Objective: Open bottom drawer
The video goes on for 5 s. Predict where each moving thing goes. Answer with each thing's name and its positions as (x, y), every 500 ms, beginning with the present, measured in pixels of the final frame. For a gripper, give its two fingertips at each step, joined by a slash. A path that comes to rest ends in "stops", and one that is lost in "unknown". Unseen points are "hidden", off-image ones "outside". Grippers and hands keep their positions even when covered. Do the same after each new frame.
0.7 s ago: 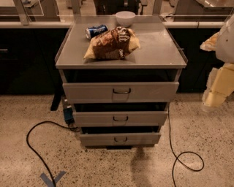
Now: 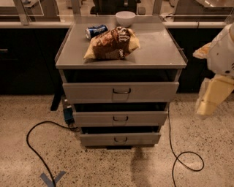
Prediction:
white robot gripper with yellow fingers: (193, 55)/(200, 117) (179, 80)/(181, 136) (165, 105)/(162, 156) (163, 106)/(159, 157) (161, 107)/(156, 157) (148, 121)/(142, 167) (136, 133)/(129, 175) (134, 139)/(126, 178) (133, 140)/(124, 178) (131, 139)/(119, 171) (129, 136)/(116, 162)

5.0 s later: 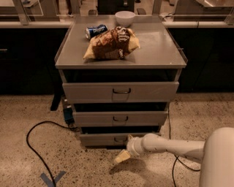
gray drawer with black handle: (120, 137) (120, 137) (120, 137) (120, 137) (120, 137) (120, 137) (120, 137) (120, 139) (120, 144) (120, 146) (120, 146)
white robot gripper with yellow fingers: (129, 136)/(116, 162) (130, 131)/(118, 156) (130, 129)/(117, 152) (128, 127)/(116, 149) (127, 127)/(115, 148) (128, 127)/(115, 148) (127, 130)/(115, 151) (127, 135)/(115, 156) (127, 143)/(115, 162) (127, 149)/(116, 166) (127, 150)/(115, 169)

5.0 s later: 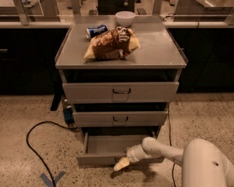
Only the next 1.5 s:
gray drawer with black handle: (120, 146) (121, 151) (121, 153) (121, 153)
white robot gripper with yellow fingers: (127, 150)/(115, 169) (127, 157)/(116, 174) (128, 160)/(117, 178) (128, 161)/(117, 180)

